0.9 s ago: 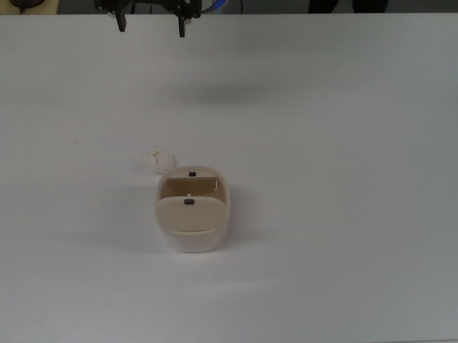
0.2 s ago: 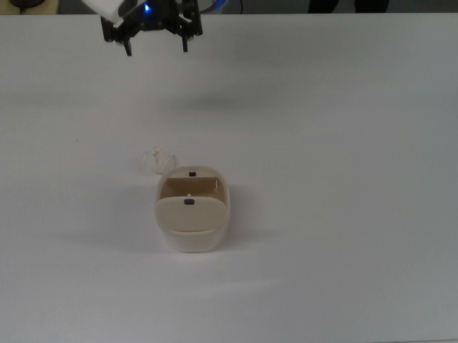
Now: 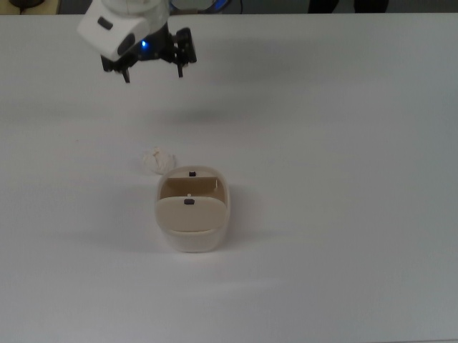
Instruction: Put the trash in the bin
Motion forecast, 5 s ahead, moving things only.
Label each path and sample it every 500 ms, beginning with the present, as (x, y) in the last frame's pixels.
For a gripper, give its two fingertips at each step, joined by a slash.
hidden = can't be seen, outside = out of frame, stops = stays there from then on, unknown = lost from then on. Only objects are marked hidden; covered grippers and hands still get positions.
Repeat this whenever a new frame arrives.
crumpled white paper ball: (159, 161) (159, 161) (159, 161) (153, 161) (140, 154) (153, 163) hidden (205, 202) (194, 201) stops
gripper: (131, 76)/(179, 71) (129, 123)/(173, 118) (130, 156)/(170, 150) (145, 165)/(170, 161) (133, 162)/(153, 160) (134, 161)/(157, 159) (167, 197)/(203, 191) (154, 151)/(203, 146) (137, 62)/(189, 62) (117, 35)/(171, 37) (115, 34)/(170, 37)

